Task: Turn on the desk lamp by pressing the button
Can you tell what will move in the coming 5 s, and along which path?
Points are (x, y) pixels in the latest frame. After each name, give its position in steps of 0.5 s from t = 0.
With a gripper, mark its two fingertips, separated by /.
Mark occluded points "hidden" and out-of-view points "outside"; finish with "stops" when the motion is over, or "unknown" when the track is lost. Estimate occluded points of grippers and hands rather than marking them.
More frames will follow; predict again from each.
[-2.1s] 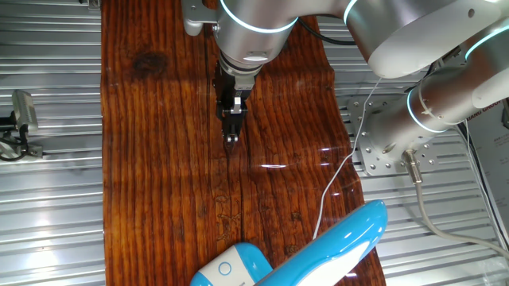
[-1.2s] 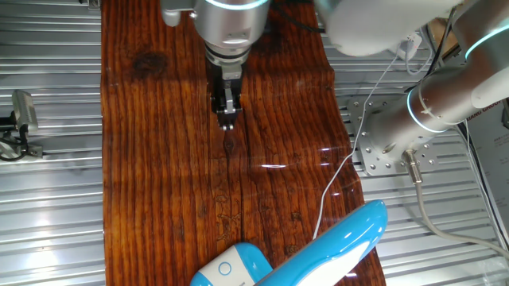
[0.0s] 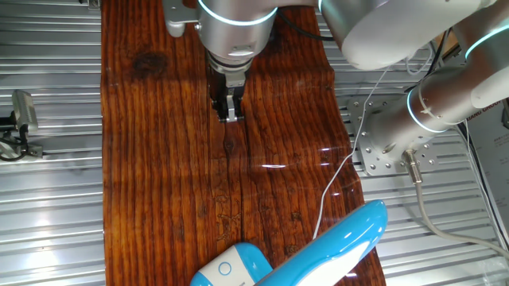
gripper: (223, 115)/(223, 115) (223, 123)/(223, 123) (227, 133)/(227, 133) (229, 138)/(229, 138) stops

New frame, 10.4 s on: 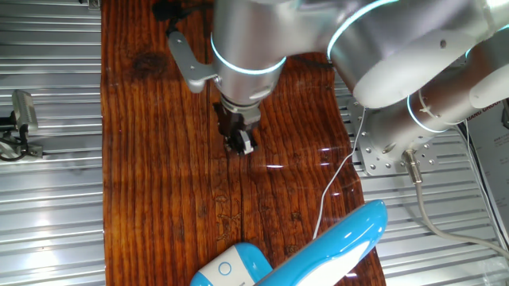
gripper: (231, 147)/(231, 147) (232, 159)/(232, 159) (229, 175)/(229, 175) (229, 185)/(229, 185) (232, 193)/(232, 193) (234, 201)/(234, 201) stops

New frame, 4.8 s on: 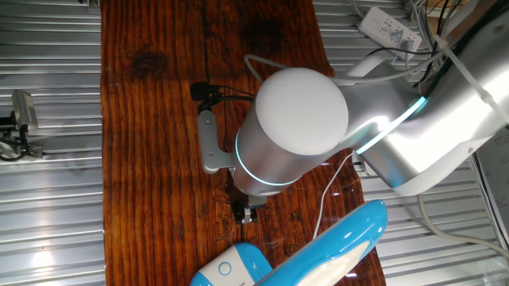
gripper: (234, 202)/(234, 202) (233, 202)/(233, 202) (233, 202)/(233, 202) (233, 202)/(233, 202) (233, 202)/(233, 202) (234, 202)/(234, 202) (233, 202)/(233, 202) (233, 207)/(233, 207) (232, 215)/(232, 215) (231, 221)/(231, 221) (228, 228)/(228, 228)

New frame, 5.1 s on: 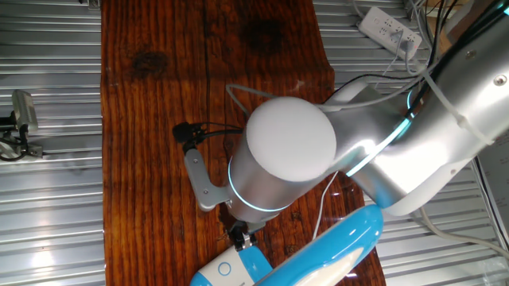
gripper: (228, 228)/(228, 228) (228, 228)/(228, 228) (229, 228)/(229, 228) (231, 229)/(231, 229) (230, 232)/(230, 232) (228, 237)/(228, 237) (227, 240)/(227, 240) (226, 240)/(226, 240) (224, 241)/(224, 241) (223, 244)/(223, 244) (223, 246)/(223, 246)

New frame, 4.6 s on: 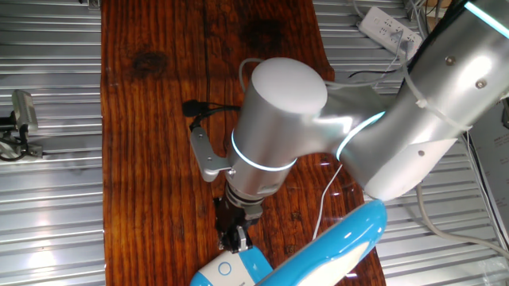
blue and white desk lamp: (302, 257) (306, 260) (308, 261) (306, 260) (303, 258) (302, 257) (306, 261) (312, 265) (313, 265) (309, 261) (304, 259)

